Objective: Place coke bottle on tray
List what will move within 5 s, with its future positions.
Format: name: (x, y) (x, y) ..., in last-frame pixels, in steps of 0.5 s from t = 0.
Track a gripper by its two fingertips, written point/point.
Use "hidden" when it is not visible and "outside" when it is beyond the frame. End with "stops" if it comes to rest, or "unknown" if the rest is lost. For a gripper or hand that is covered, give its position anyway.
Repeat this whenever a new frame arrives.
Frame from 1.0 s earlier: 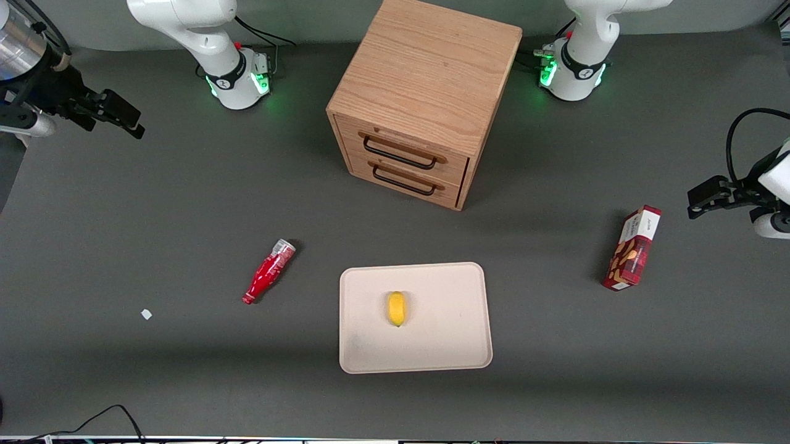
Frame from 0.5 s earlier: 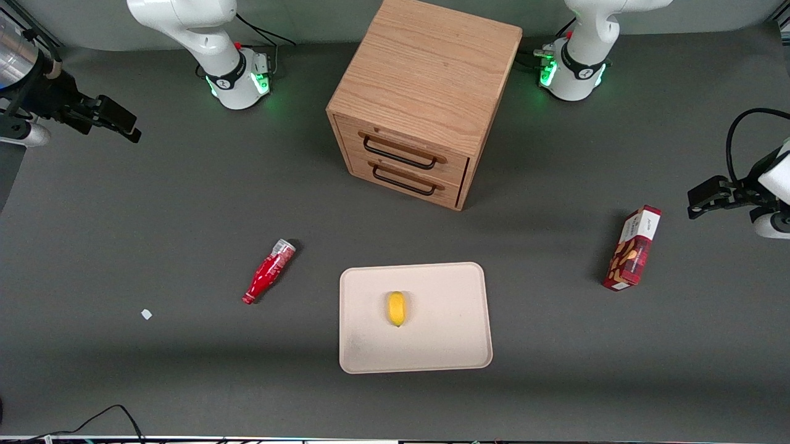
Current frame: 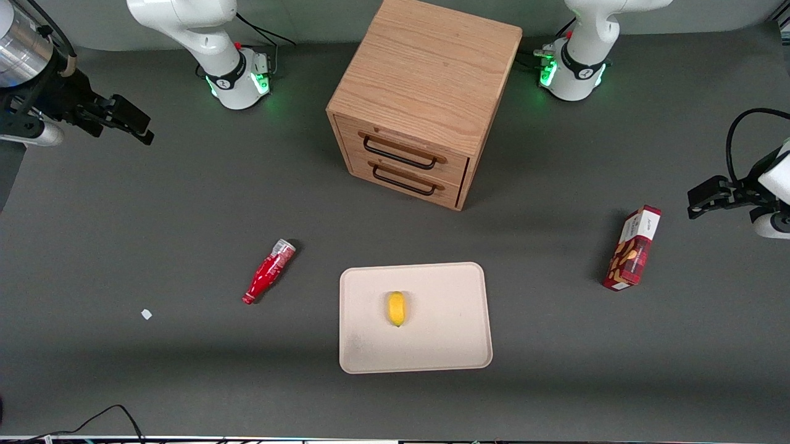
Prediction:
red coke bottle: (270, 270) (270, 270) (270, 270) (268, 270) (266, 269) (262, 272) (312, 285) (342, 302) (355, 307) (358, 309) (365, 311)
gripper: (105, 135)/(152, 142) (214, 212)/(246, 236) (254, 250)/(279, 272) (260, 250)/(283, 270) (263, 259)/(277, 270) (256, 261)/(275, 270) (290, 269)/(313, 270) (340, 295)/(358, 298) (351, 298)/(369, 300) (349, 301)/(369, 303) (338, 305)/(370, 308)

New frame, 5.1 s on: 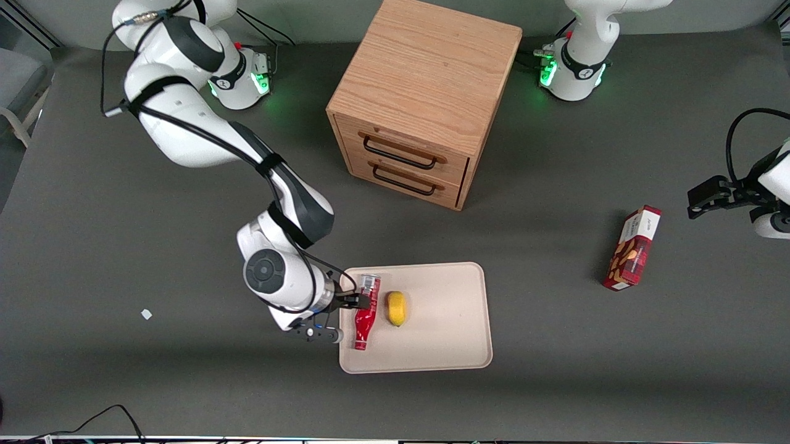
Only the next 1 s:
gripper: (330, 303)/(364, 306) (217, 254)/(263, 259) (68, 176)/(119, 179)

